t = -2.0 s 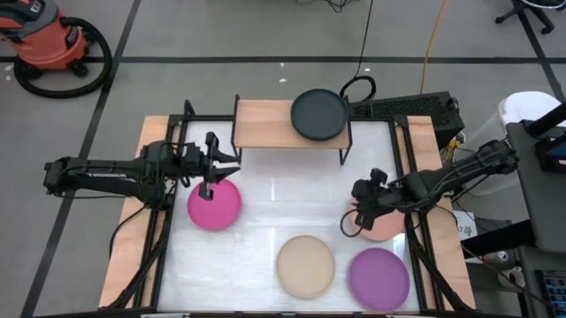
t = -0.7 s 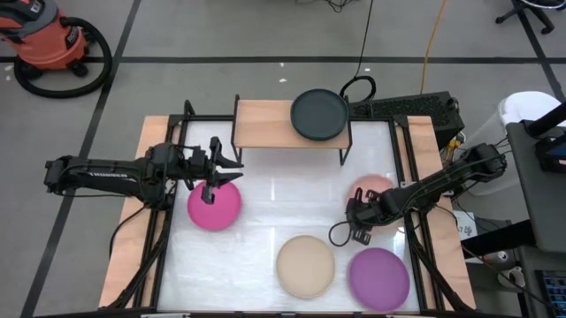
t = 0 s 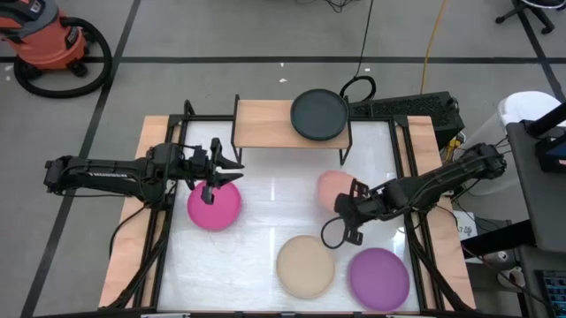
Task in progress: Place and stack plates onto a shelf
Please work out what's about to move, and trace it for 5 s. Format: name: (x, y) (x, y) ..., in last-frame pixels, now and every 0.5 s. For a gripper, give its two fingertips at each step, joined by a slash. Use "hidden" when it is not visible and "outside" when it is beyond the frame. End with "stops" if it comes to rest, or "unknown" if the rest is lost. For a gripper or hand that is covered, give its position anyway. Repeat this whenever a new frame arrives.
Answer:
peach plate: (341, 193) (309, 168) (296, 128) (284, 104) (270, 109) (262, 115) stops
robot's left gripper: (244, 167)/(243, 174) (234, 165)/(234, 173) (223, 153)/(224, 161) (222, 141)/(224, 147) (223, 135)/(225, 142) (230, 137)/(232, 143) (231, 137)/(233, 144) (231, 142)/(233, 148) (235, 175)/(236, 181) (238, 207)/(240, 213) (234, 216)/(236, 222)
robot's right gripper: (341, 217)/(341, 217) (310, 203)/(310, 203) (297, 156)/(297, 156) (282, 133)/(282, 133) (268, 136)/(268, 136) (266, 142)/(266, 142) (267, 143)/(268, 139) (270, 147)/(270, 139) (294, 159)/(295, 151) (315, 164)/(317, 157) (317, 170)/(319, 162)

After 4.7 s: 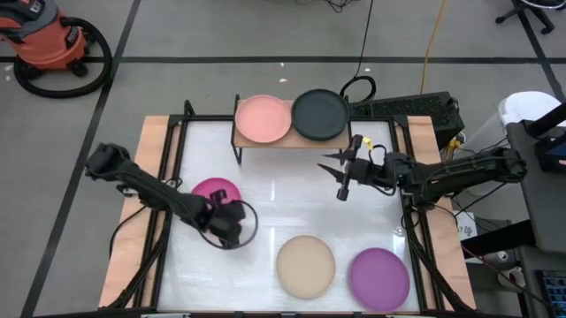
hot pink plate: (214, 204) (213, 202) (215, 202) (227, 205) (243, 180) (252, 128) (262, 116) stops
robot's left gripper: (237, 214)/(239, 221) (231, 213)/(234, 218) (227, 214)/(230, 219) (230, 221)/(230, 222) (241, 205)/(241, 205) (246, 141)/(246, 141) (257, 136)/(257, 137) (259, 131)/(258, 140) (246, 117)/(247, 130) (230, 123)/(235, 137) (233, 146)/(237, 159)
robot's right gripper: (318, 163)/(320, 156) (318, 172)/(319, 164) (318, 173)/(319, 165) (317, 173)/(319, 165) (317, 173)/(319, 166) (318, 173)/(319, 165) (318, 173)/(319, 166) (318, 173)/(319, 166) (317, 174)/(319, 166) (318, 180)/(319, 173) (317, 191)/(318, 184)

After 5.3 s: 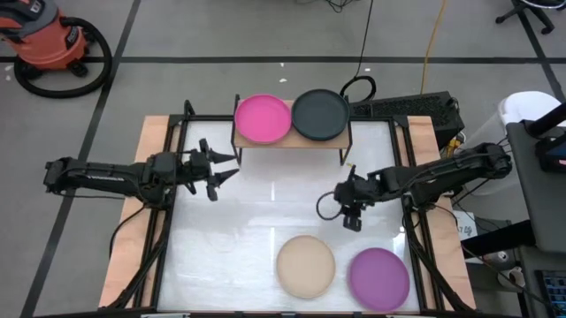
purple plate: (378, 279) (378, 279) (378, 279) (378, 279) (378, 279) (371, 279) (343, 226) (310, 160) (269, 114) (266, 110) (263, 119)
robot's left gripper: (237, 158)/(239, 170) (238, 164)/(239, 176) (238, 167)/(239, 180) (241, 170)/(242, 182) (247, 173)/(248, 185) (248, 173)/(249, 185) (248, 173)/(249, 185) (244, 167)/(246, 179) stops
robot's right gripper: (338, 212)/(339, 206) (351, 224)/(353, 218) (353, 234)/(354, 229) (362, 253)/(360, 247) (362, 255)/(361, 249) (364, 253)/(364, 253) (354, 237)/(354, 236) (334, 145)/(334, 145) (295, 100)/(295, 100) (291, 101)/(292, 101) (285, 106)/(291, 100)

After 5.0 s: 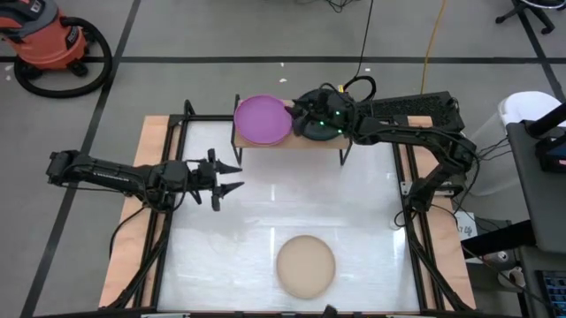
beige plate: (305, 267) (305, 267) (305, 267) (305, 267) (302, 246) (274, 145) (271, 136) (267, 128) (264, 121) stops
robot's left gripper: (243, 171)/(244, 183) (256, 216)/(253, 229) (279, 259)/(272, 267) (285, 264)/(277, 269) (280, 257)/(280, 257) (259, 171)/(259, 171) (251, 133)/(251, 134) (250, 127)/(249, 134) (250, 122)/(250, 137) (207, 120)/(211, 135) (184, 144)/(185, 149)
robot's right gripper: (285, 106)/(291, 100) (300, 134)/(302, 124) (319, 152)/(320, 141) (325, 153)/(326, 142) (325, 153)/(326, 142) (325, 153)/(326, 142) (325, 153)/(326, 142) (325, 153)/(326, 142) (325, 152)/(326, 142) (325, 157)/(326, 147) (345, 165)/(345, 158)

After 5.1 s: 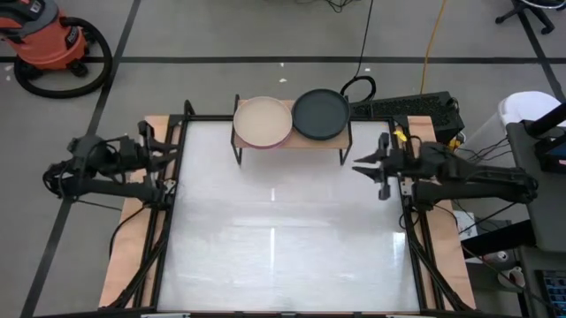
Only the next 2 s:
robot's left gripper: (184, 146)/(184, 151) (200, 166)/(200, 172) (217, 178)/(217, 183) (219, 183)/(219, 183) (219, 183)/(219, 183)
robot's right gripper: (351, 166)/(351, 160) (358, 175)/(358, 174) (354, 178)/(354, 178) (351, 181)/(351, 181) (351, 181)/(351, 181)

